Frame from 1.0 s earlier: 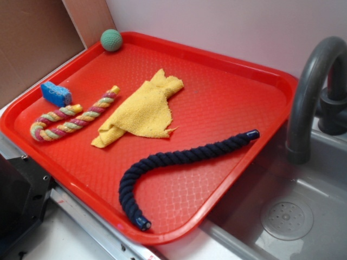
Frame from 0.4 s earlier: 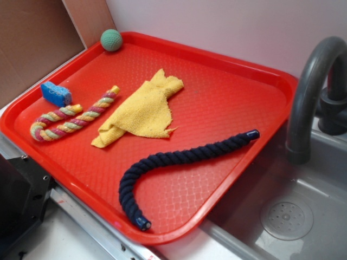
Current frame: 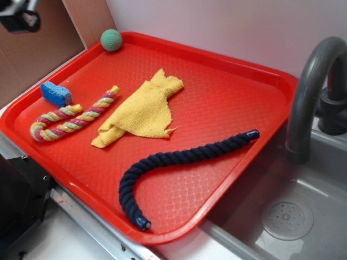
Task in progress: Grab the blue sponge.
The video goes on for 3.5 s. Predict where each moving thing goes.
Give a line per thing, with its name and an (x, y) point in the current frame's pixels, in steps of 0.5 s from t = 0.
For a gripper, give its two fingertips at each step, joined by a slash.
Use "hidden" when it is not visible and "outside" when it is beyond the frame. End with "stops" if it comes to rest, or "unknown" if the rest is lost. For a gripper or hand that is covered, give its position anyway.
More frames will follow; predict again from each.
blue sponge: (56, 94) (56, 94) (56, 94) (57, 94) (57, 95) (59, 97) (42, 62) (33, 16)
robot's right gripper: outside/(29, 31) (6, 62)/(48, 48) (21, 89)/(52, 71) (29, 104)/(60, 89) (42, 105)/(69, 92) (52, 106)/(67, 99) (31, 63)/(49, 56) (37, 11)/(57, 6)

